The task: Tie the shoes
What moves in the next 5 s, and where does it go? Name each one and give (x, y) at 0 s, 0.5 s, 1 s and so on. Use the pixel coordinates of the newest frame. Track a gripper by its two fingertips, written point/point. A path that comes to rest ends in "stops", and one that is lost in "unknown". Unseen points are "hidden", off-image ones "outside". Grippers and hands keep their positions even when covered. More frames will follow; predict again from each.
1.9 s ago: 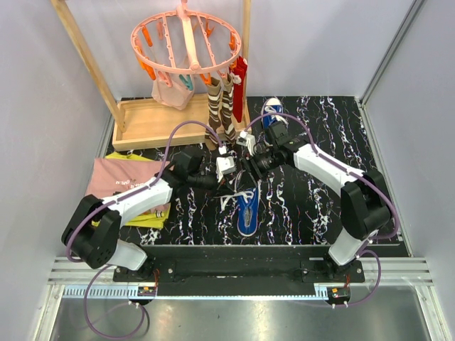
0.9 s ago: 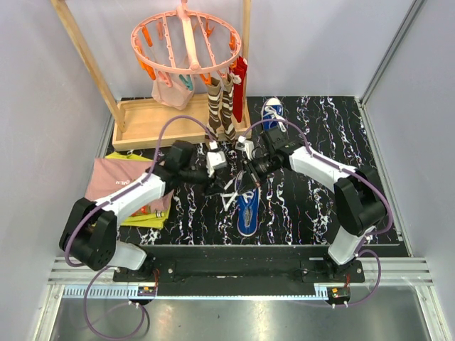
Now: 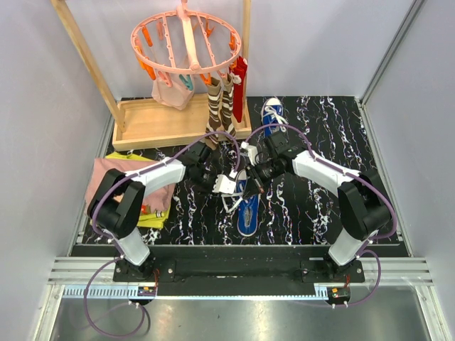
white shoelace: (237, 197) (237, 197) (237, 198) (238, 198) (243, 199) (247, 201) stops
robot's left gripper: (221, 187)/(218, 196) (223, 189)/(220, 196) (219, 196)/(219, 196) (215, 192)/(215, 192) (223, 212)/(223, 212) (265, 206)/(265, 206) (274, 204)/(274, 204) (237, 202)/(236, 216) (230, 191)/(232, 201) (242, 185)/(244, 193) (245, 191)/(245, 191)

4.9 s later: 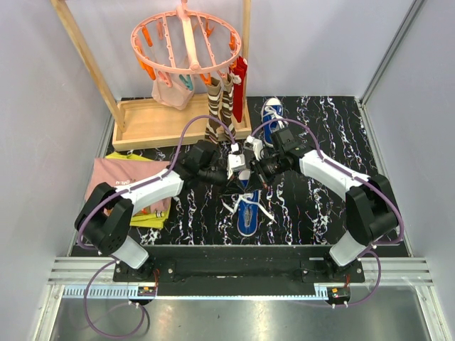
robot's left gripper: (245, 191)/(245, 192) (246, 189)/(246, 189) (245, 189)/(245, 189) (243, 190)/(243, 191) (241, 195)/(242, 195) (238, 184)/(239, 191) (241, 184)/(242, 191) (244, 189)/(244, 189) (241, 186)/(241, 186) (240, 185)/(240, 185) (237, 184)/(237, 184)

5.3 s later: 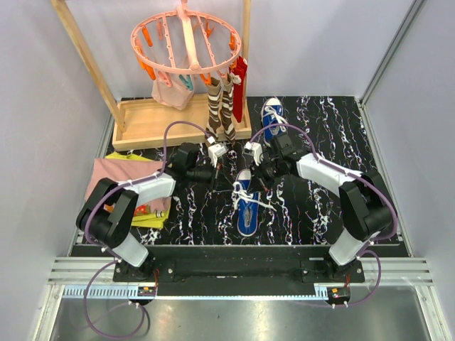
robot's left gripper: (234, 188)/(234, 188) (229, 195)/(229, 195) (226, 187)/(230, 191) (233, 194)/(233, 202) (242, 193)/(241, 201) (244, 197)/(244, 197) (247, 192)/(247, 192) (248, 194)/(248, 194) (249, 193)/(249, 193) (251, 189)/(251, 189) (253, 192)/(253, 192)

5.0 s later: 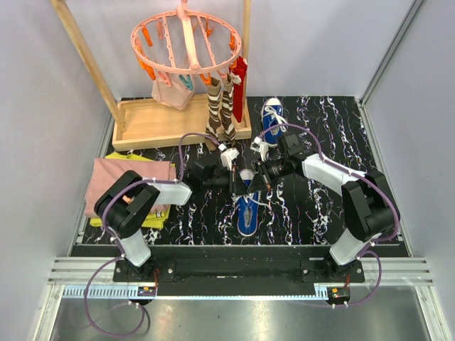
robot's left gripper: (253, 192)/(253, 192) (253, 191)/(254, 192) (255, 191)/(255, 192) (255, 192)/(255, 192) (255, 192)/(255, 192) (252, 192)/(254, 192) (235, 182)/(239, 185) (230, 186)/(237, 191) (236, 184)/(238, 185) (230, 185)/(230, 185) (224, 188)/(224, 188)
robot's right gripper: (248, 192)/(248, 192) (250, 191)/(253, 190) (258, 186)/(259, 186) (256, 191)/(257, 191) (254, 192)/(256, 193) (255, 192)/(255, 192) (256, 193)/(256, 193) (255, 195)/(255, 195) (256, 195)/(256, 195) stops

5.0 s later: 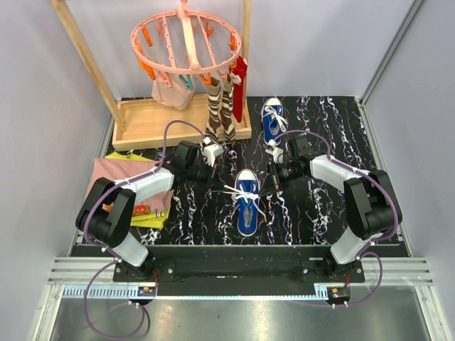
robot's left gripper: (224, 188)/(224, 188) (222, 186)/(222, 186) (219, 185)/(219, 185) (217, 188)/(217, 188) (216, 190)/(216, 190) (215, 178)/(221, 183) (235, 184)/(240, 193) (241, 196)/(243, 198) (236, 196)/(236, 196) (223, 196)/(223, 196) (216, 201)/(216, 201)
robot's right gripper: (259, 194)/(259, 194) (259, 190)/(259, 190) (267, 190)/(267, 190) (270, 191)/(270, 191) (272, 192)/(272, 192) (267, 193)/(267, 193) (267, 194)/(267, 194) (266, 194)/(267, 194) (264, 192)/(268, 192) stops

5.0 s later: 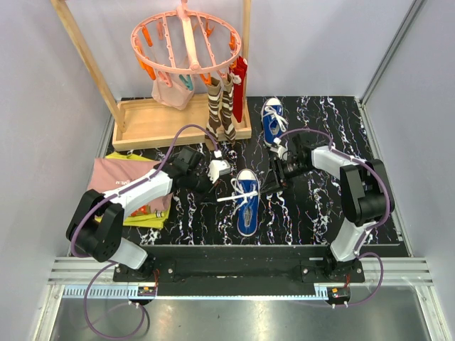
robot's left gripper: (216, 201)/(216, 201) (216, 202)/(216, 202) (213, 195)/(216, 199) (226, 171)/(226, 184) (238, 185)/(233, 196) (243, 188)/(239, 195) (240, 190)/(240, 190) (236, 193)/(236, 193) (232, 192)/(232, 192) (230, 193)/(230, 193) (227, 169)/(224, 193)
robot's right gripper: (261, 191)/(265, 193) (254, 191)/(258, 193) (255, 190)/(255, 190) (255, 189)/(255, 189) (256, 190)/(256, 190) (256, 190)/(256, 190) (258, 191)/(258, 191) (263, 194)/(263, 194) (269, 194)/(269, 194) (268, 193)/(268, 193) (259, 180)/(271, 179)

